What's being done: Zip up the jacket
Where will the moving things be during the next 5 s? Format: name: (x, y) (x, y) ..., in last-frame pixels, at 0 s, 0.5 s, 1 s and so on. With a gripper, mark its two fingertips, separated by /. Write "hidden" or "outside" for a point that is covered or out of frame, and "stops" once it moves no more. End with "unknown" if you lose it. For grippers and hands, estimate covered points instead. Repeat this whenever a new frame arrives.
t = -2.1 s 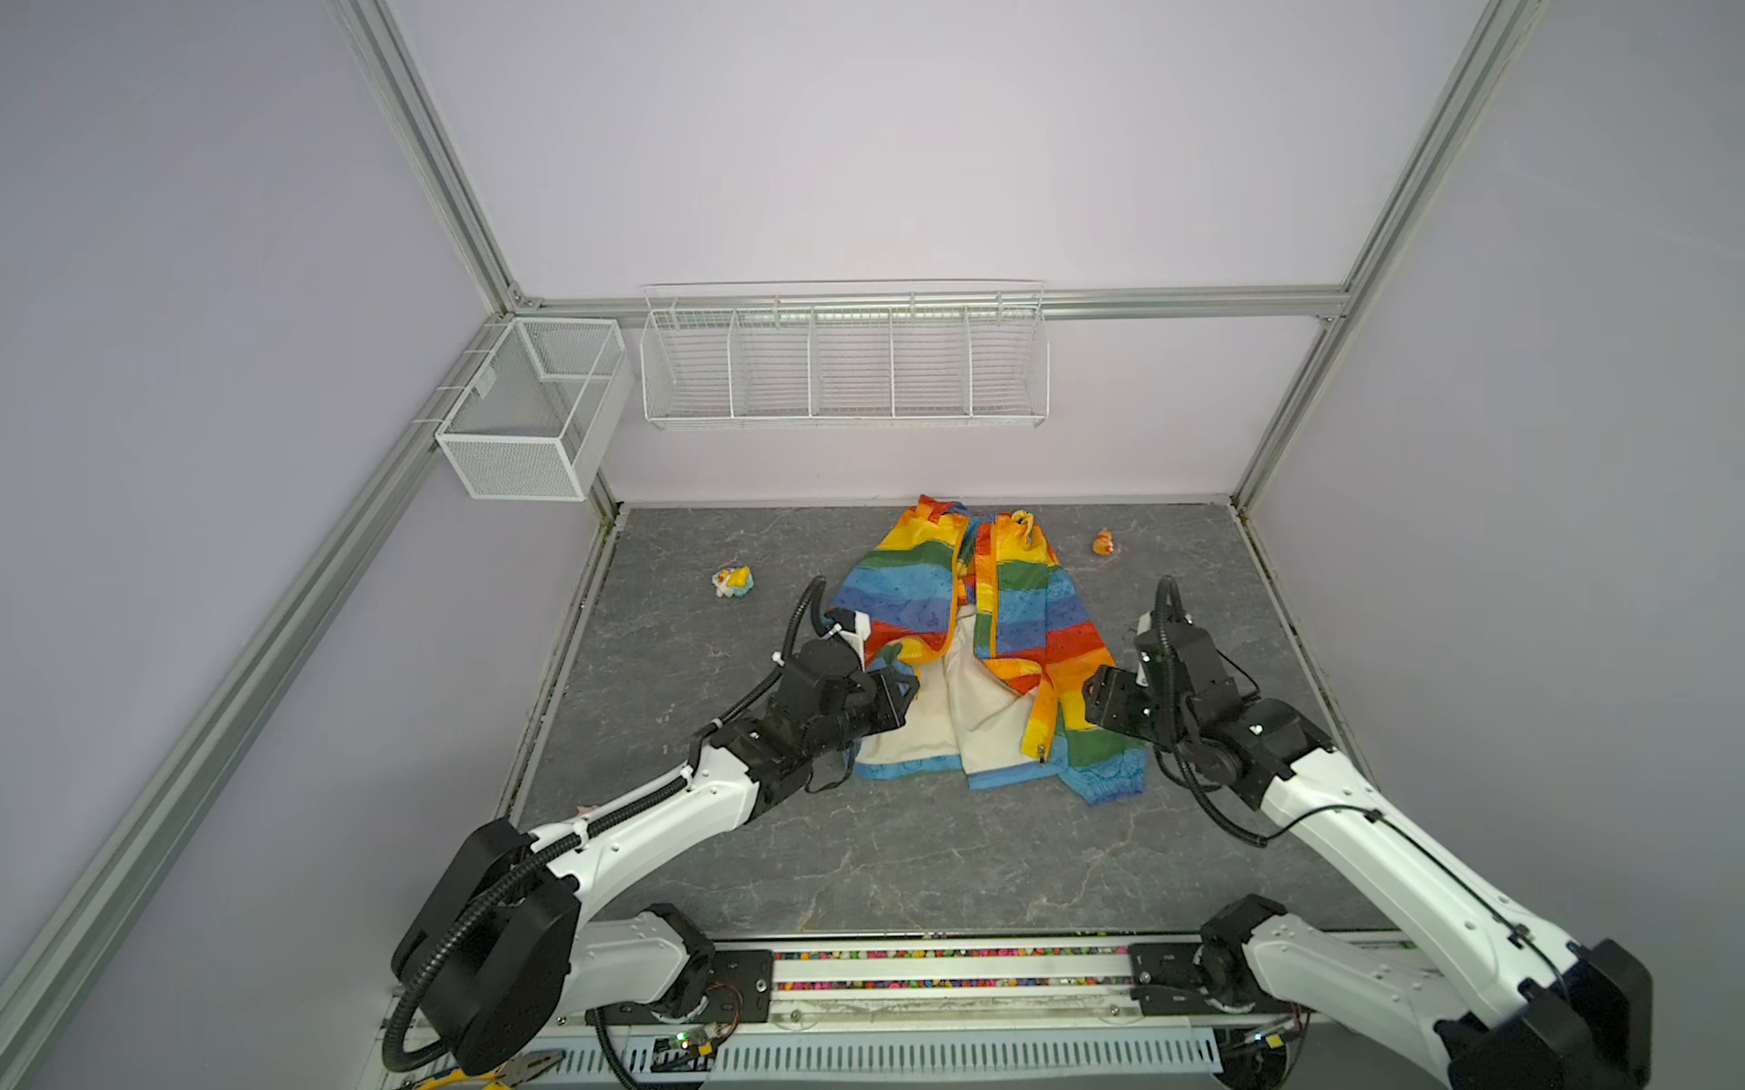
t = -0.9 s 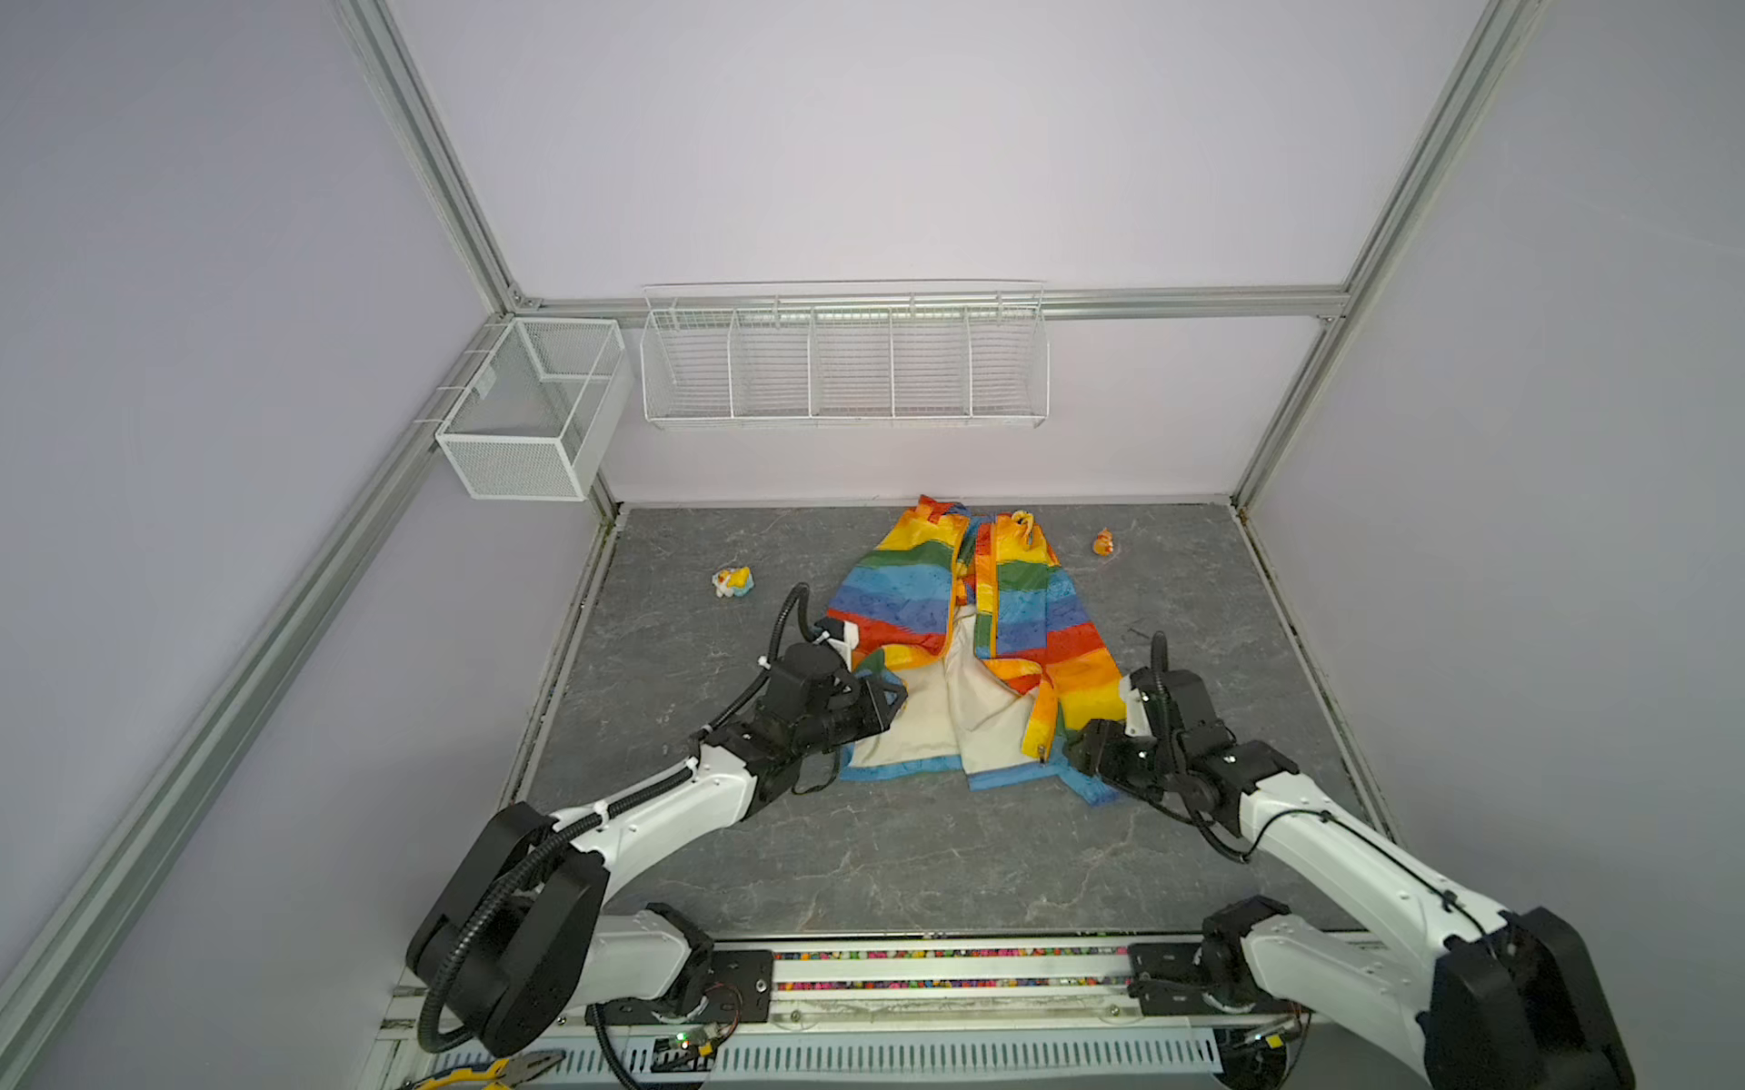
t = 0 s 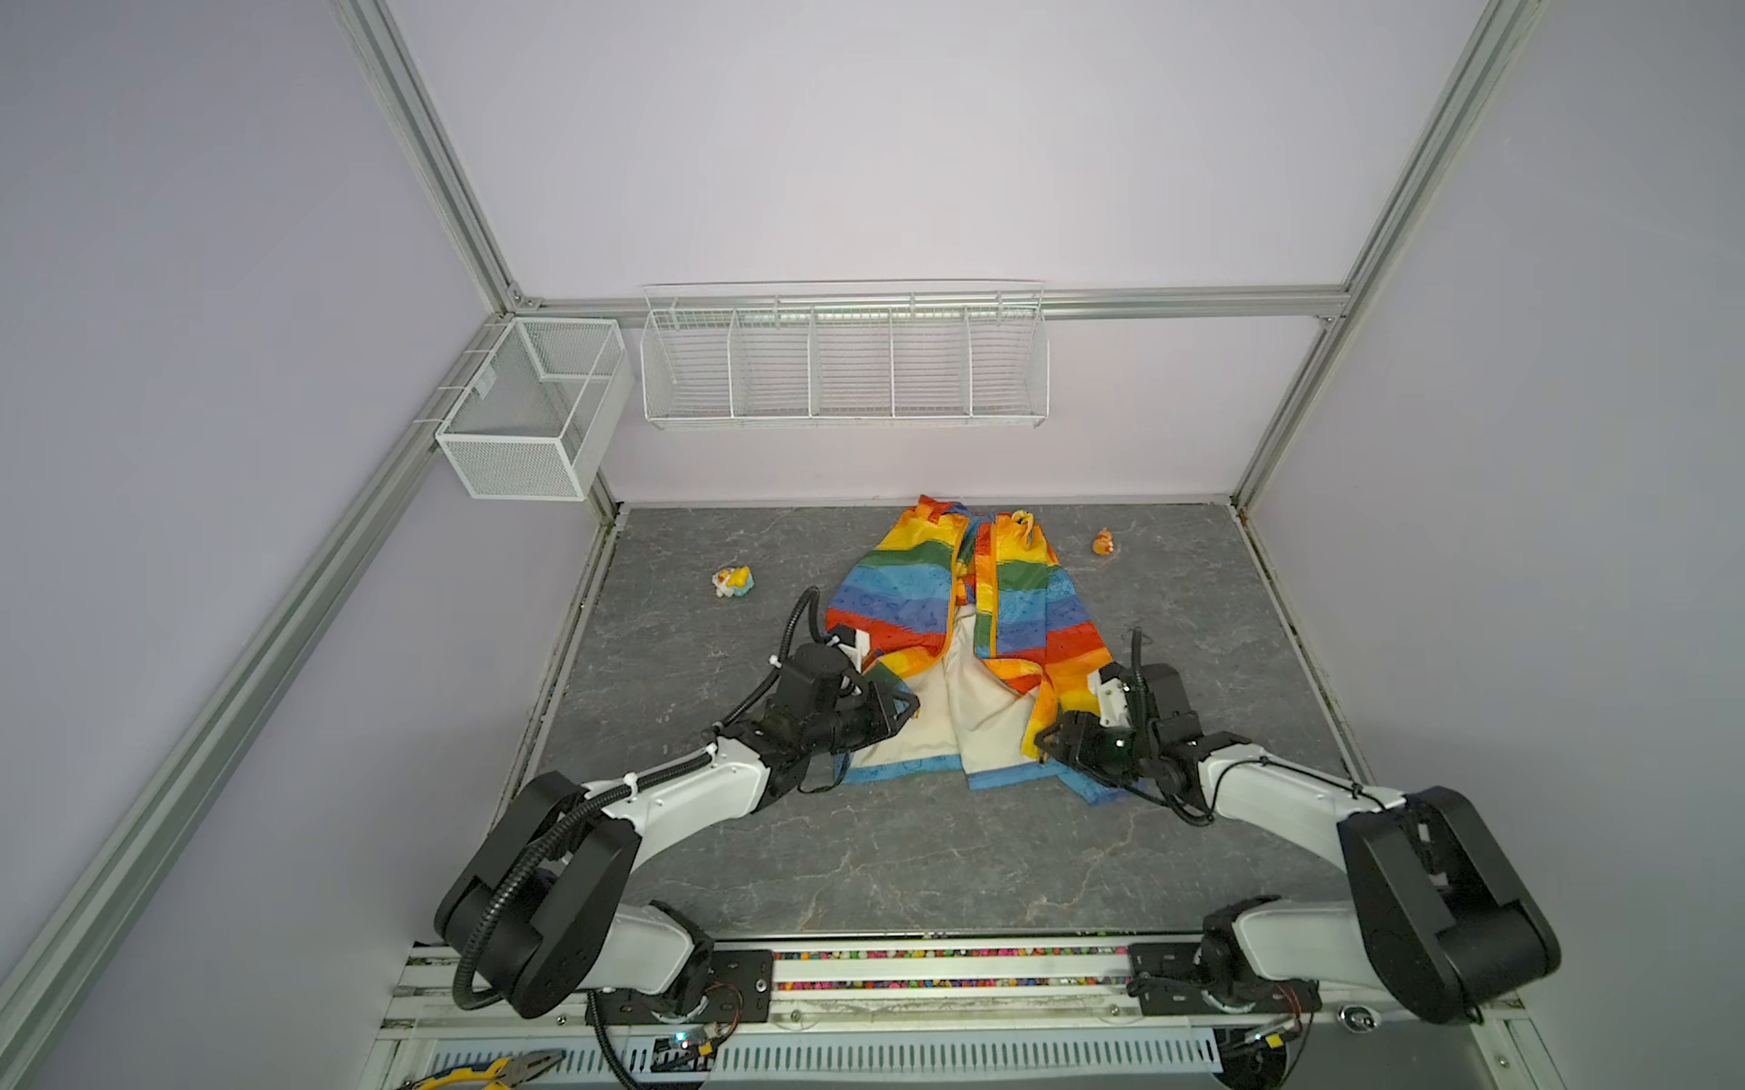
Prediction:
left gripper: (883, 668)/(919, 700) (902, 684)/(930, 712) (955, 716)/(966, 727) (1006, 737)/(1011, 742) (1022, 746)/(1025, 751) (1022, 749)/(1025, 755) (1022, 749)/(1025, 755) (1008, 714)/(1011, 720) (991, 671)/(993, 676) (984, 632)/(986, 637) (989, 596)/(991, 601)
right gripper: (1036, 736)/(1044, 749) (1041, 738)/(1044, 747) (1042, 738)/(1044, 747) (1041, 739)/(1043, 748) (1037, 743)/(1040, 750) (1032, 747)/(1035, 753) (1029, 749)/(1031, 754) (1028, 717)/(1031, 722) (1028, 676)/(1031, 681) (1013, 631)/(1016, 636) (1003, 621)/(1005, 626)

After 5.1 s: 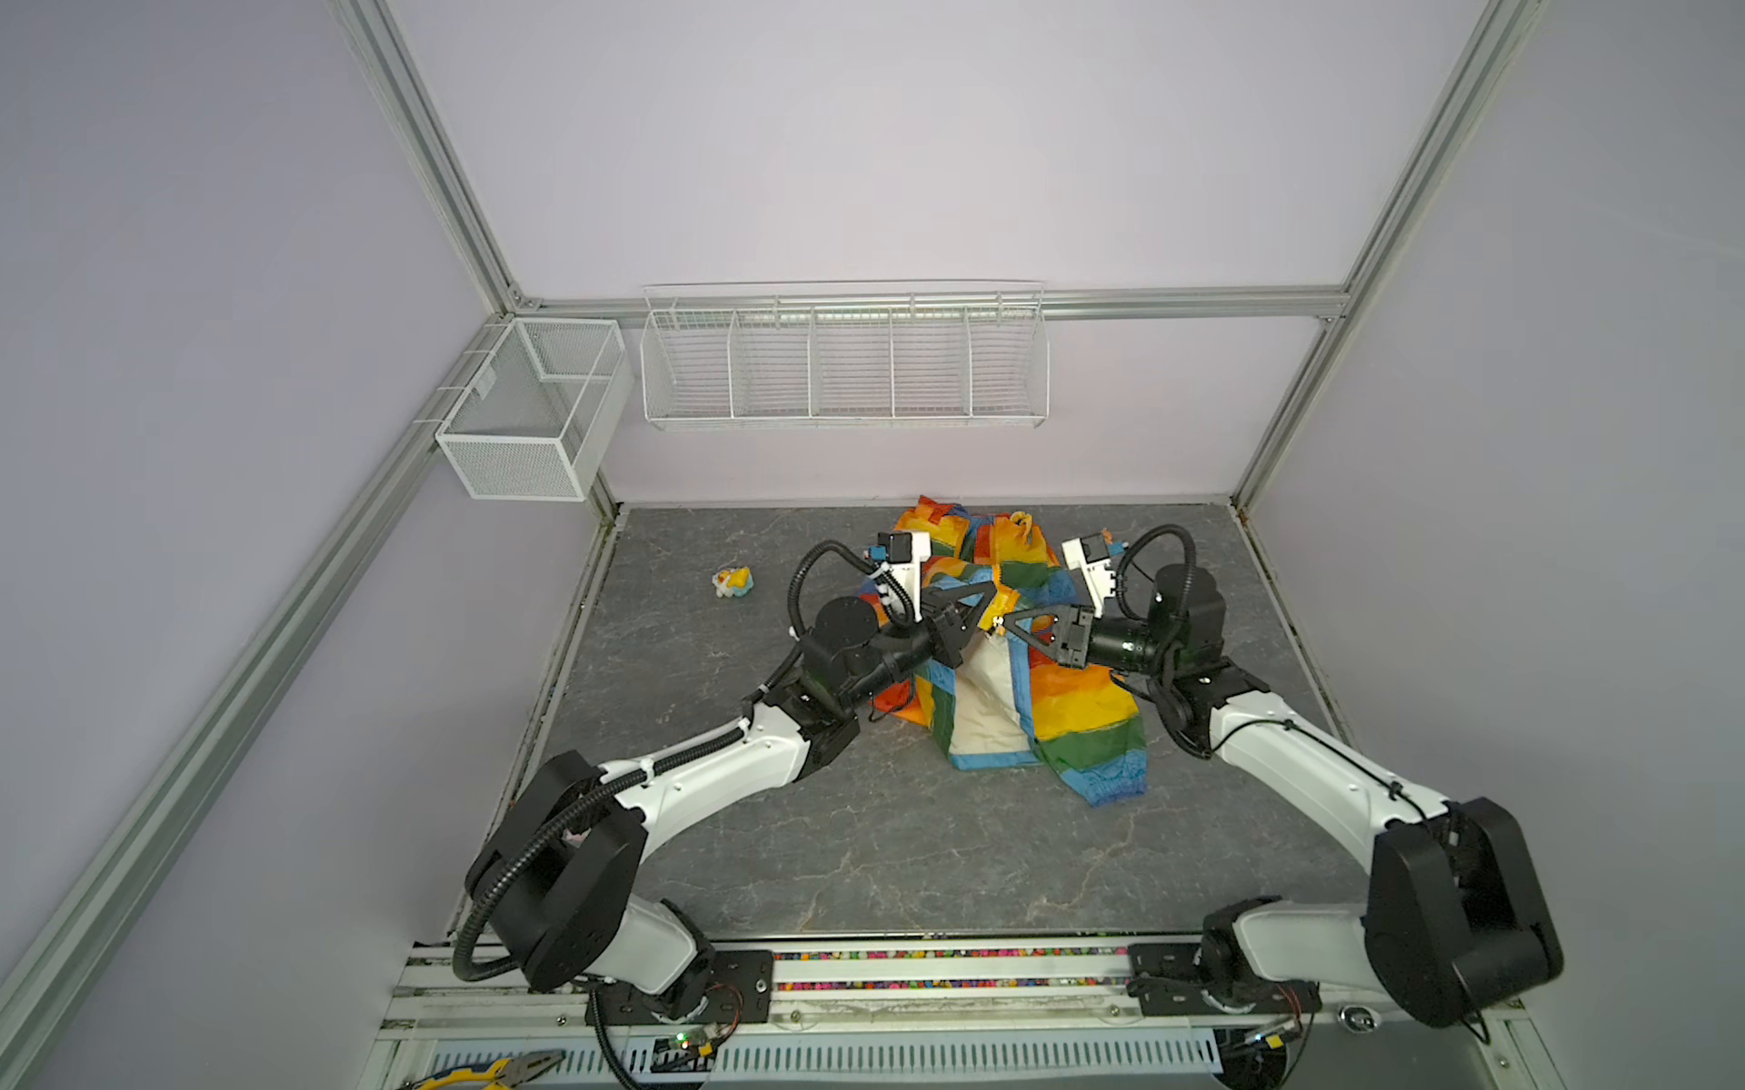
left gripper: (990, 589)/(992, 594) (994, 583)/(997, 589) (994, 584)/(997, 590) (992, 587)/(995, 592) (992, 589)/(995, 594) (992, 589)/(995, 594) (992, 589)/(995, 594) (991, 587)/(993, 592) (990, 589)/(992, 595) (990, 619)/(992, 625) (985, 646)/(988, 651)
right gripper: (1001, 619)/(1003, 624) (1002, 605)/(1005, 611) (1005, 600)/(1007, 605) (1006, 596)/(1009, 601) (1005, 592)/(1008, 598) (1003, 589)/(1006, 594) (1003, 589)/(1006, 594) (1003, 583)/(1006, 588) (1003, 582)/(1006, 588) (1010, 585)/(1013, 592) (1016, 609)/(1020, 619)

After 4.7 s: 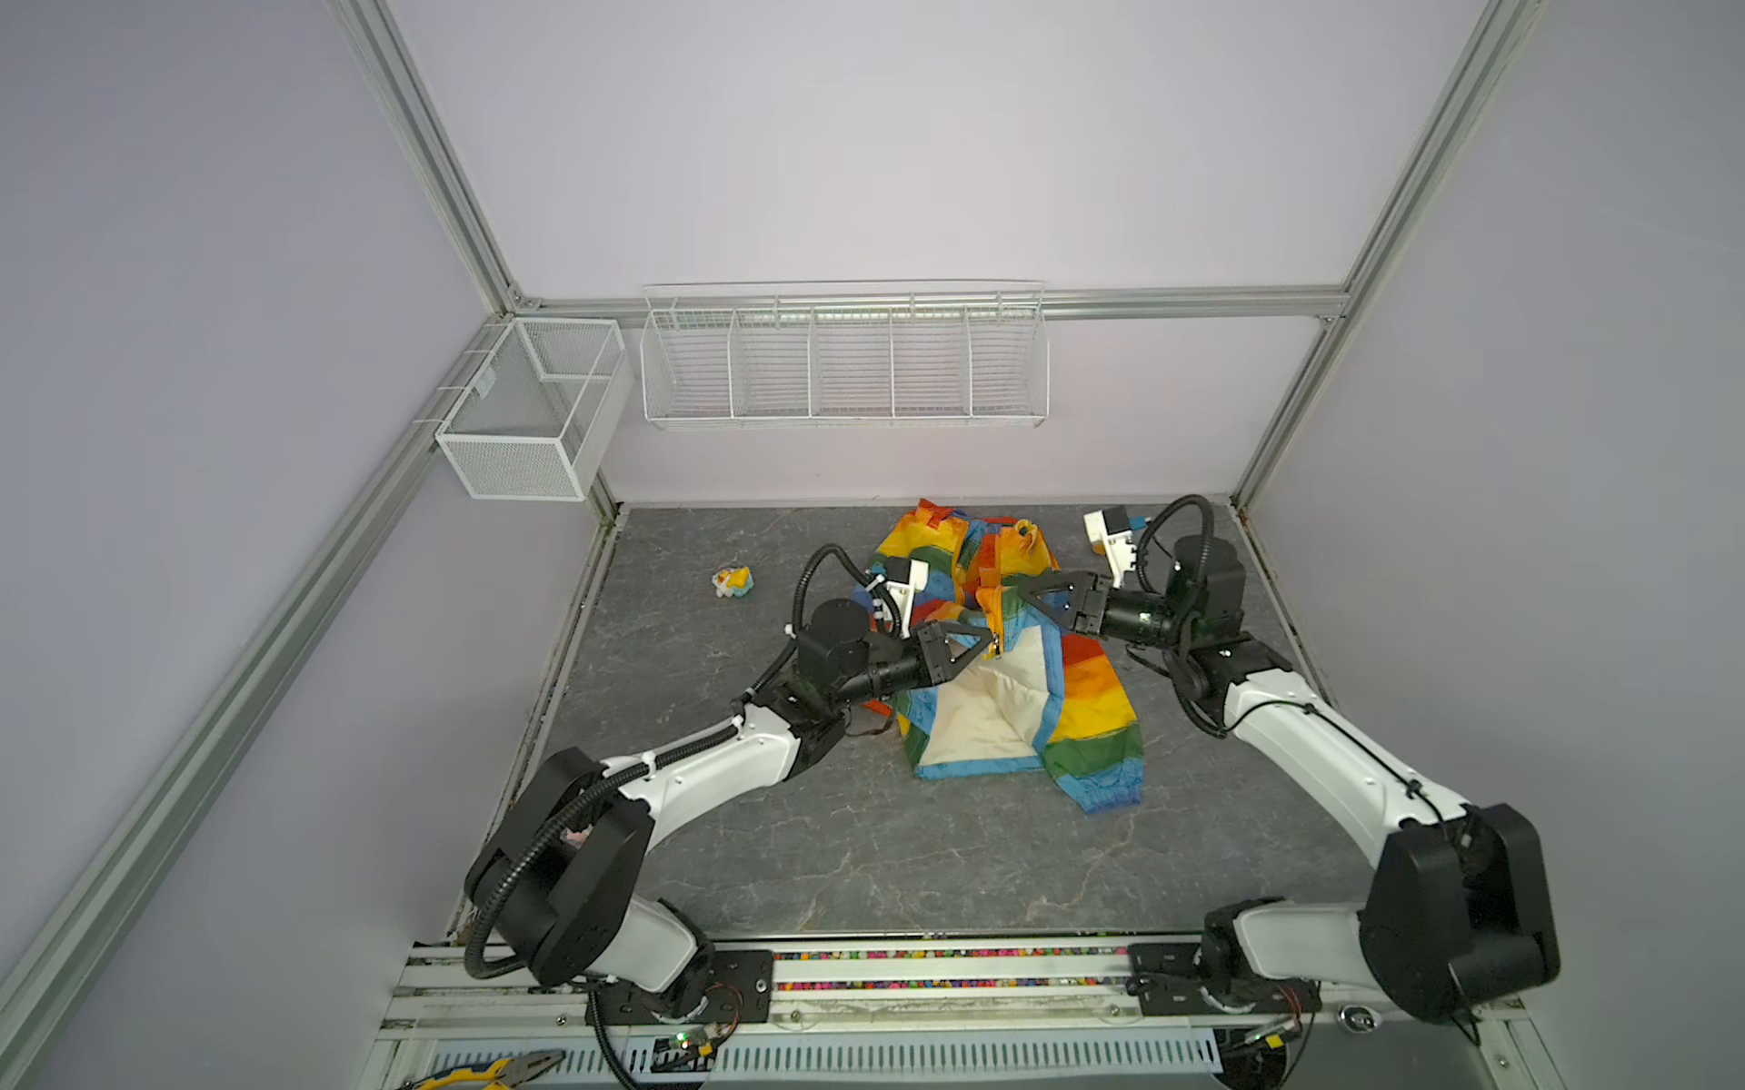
left gripper: (990, 638)/(992, 643) (982, 651)/(984, 657) (979, 657)/(982, 662) (976, 662)/(979, 668) (973, 660)/(976, 665) (973, 665)/(976, 670) (971, 668)/(974, 674) stops
right gripper: (1014, 586)/(1017, 594) (1017, 624)/(1022, 635) (987, 673)/(992, 684) (976, 684)/(979, 692) (976, 684)/(979, 692) (976, 687)/(979, 695) (977, 685)/(980, 693) (981, 681)/(984, 689) stops

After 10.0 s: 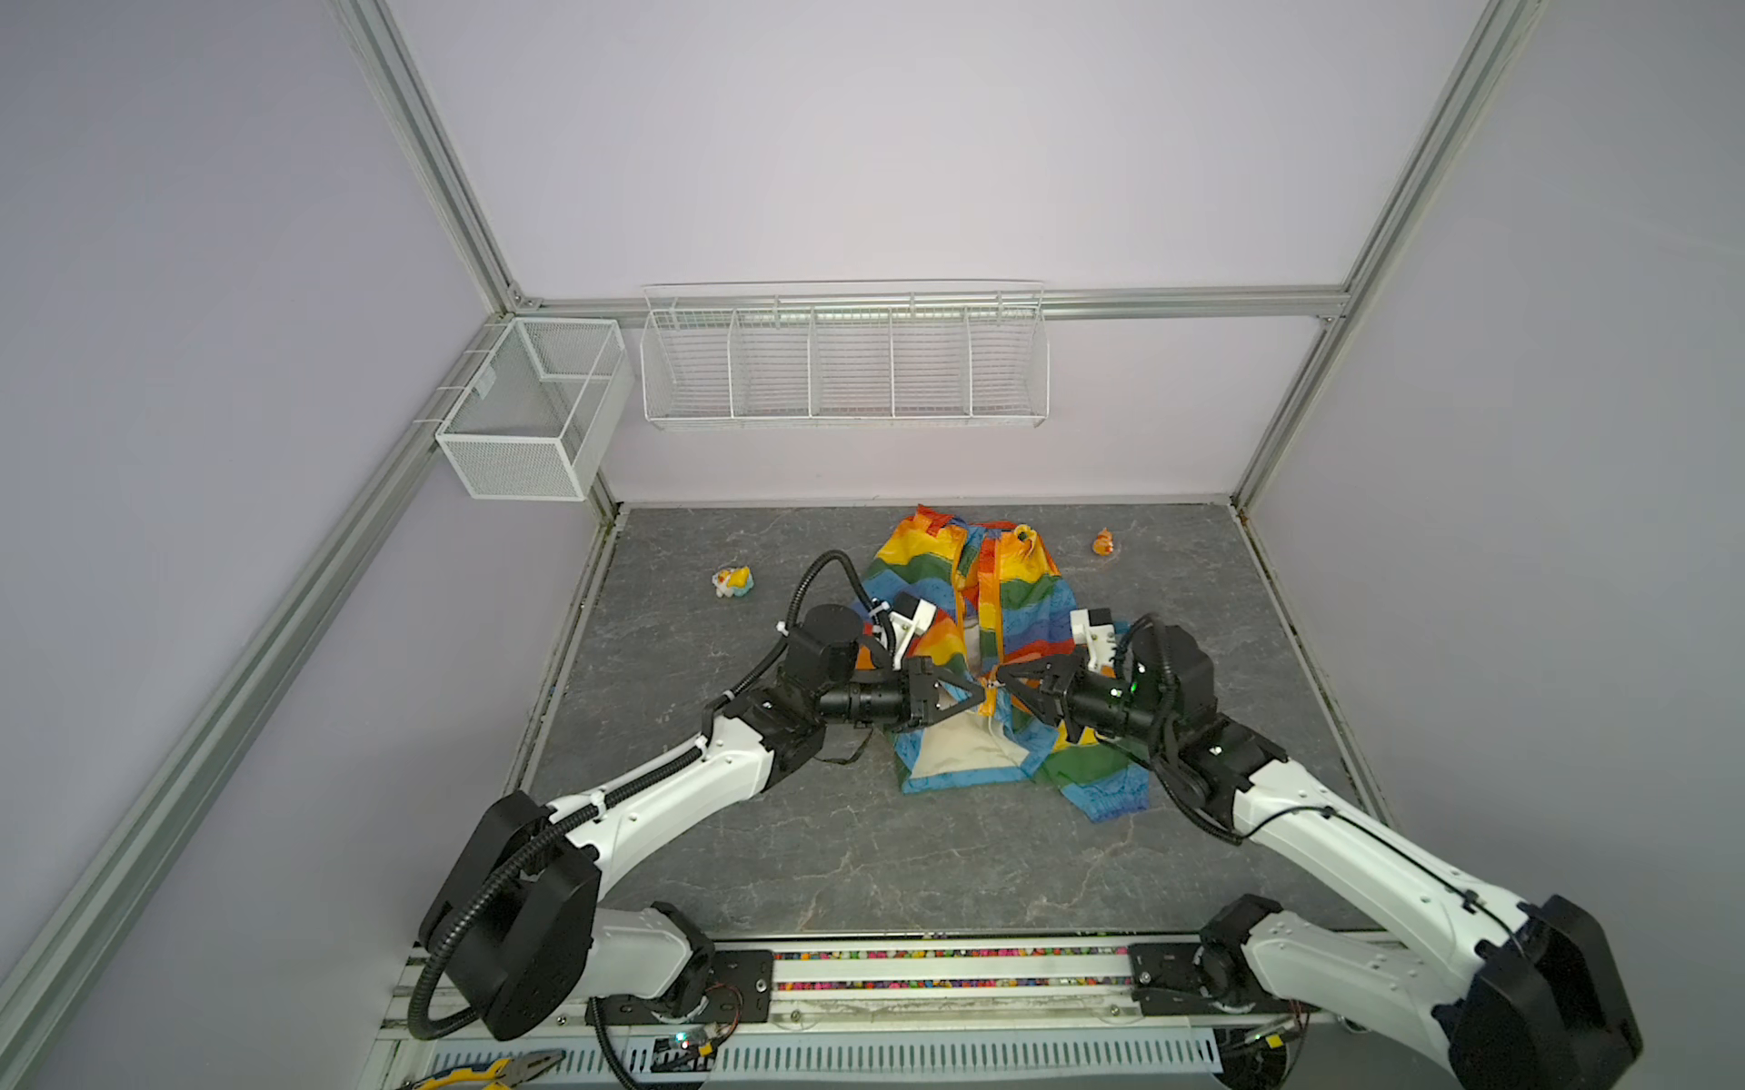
rainbow striped jacket: (998, 662) (992, 662) (990, 662) (990, 662) (990, 662) (989, 663) (984, 665) (957, 662) (918, 660) (902, 667) (886, 674)
left gripper: (982, 692)/(984, 698) (982, 687)/(984, 692) (968, 692)/(952, 728) (973, 692)/(967, 711) (976, 695)/(976, 703) (958, 705)/(958, 710) (910, 711)/(911, 717) (868, 707)/(870, 712) (843, 700)/(846, 705) (830, 699)/(833, 704) (818, 698)/(821, 703)
right gripper: (995, 670)/(998, 676) (982, 670)/(984, 676) (979, 673)/(982, 679) (979, 673)/(982, 679) (980, 673)/(983, 680) (1012, 677)/(1015, 690) (1062, 703)/(1063, 724) (1028, 728)/(1028, 748) (975, 702)/(978, 716) (993, 646)/(997, 659) (1011, 589)/(1016, 603)

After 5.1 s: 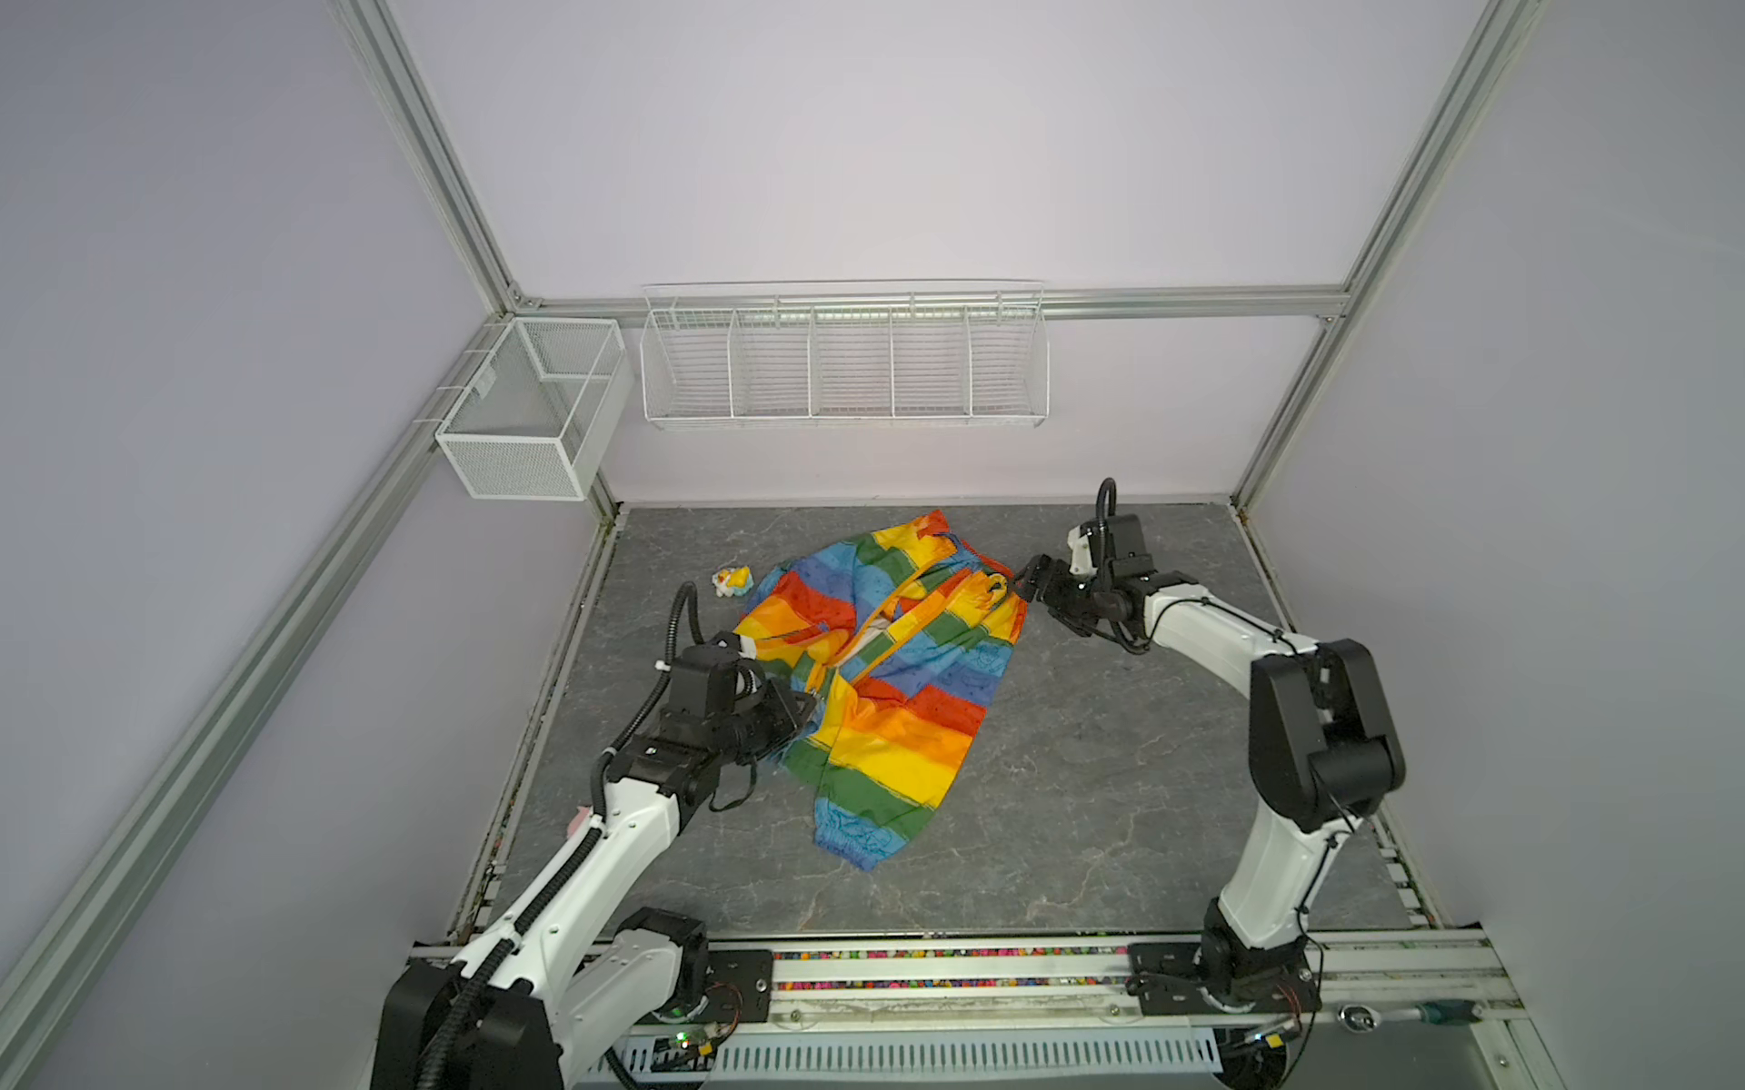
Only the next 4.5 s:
rainbow striped jacket: (883, 676) (881, 676) (920, 693) (965, 723) stops
right gripper: (1014, 578)/(1020, 591) (1007, 587)/(1012, 597) (1065, 613)/(1068, 619) (1143, 692)/(1145, 697) (1153, 629)/(1173, 617) (1106, 620)/(1121, 628) (1092, 616)/(1103, 628) (1095, 618)/(1099, 625) (1118, 601)/(1121, 607) (1131, 599)/(1134, 605)

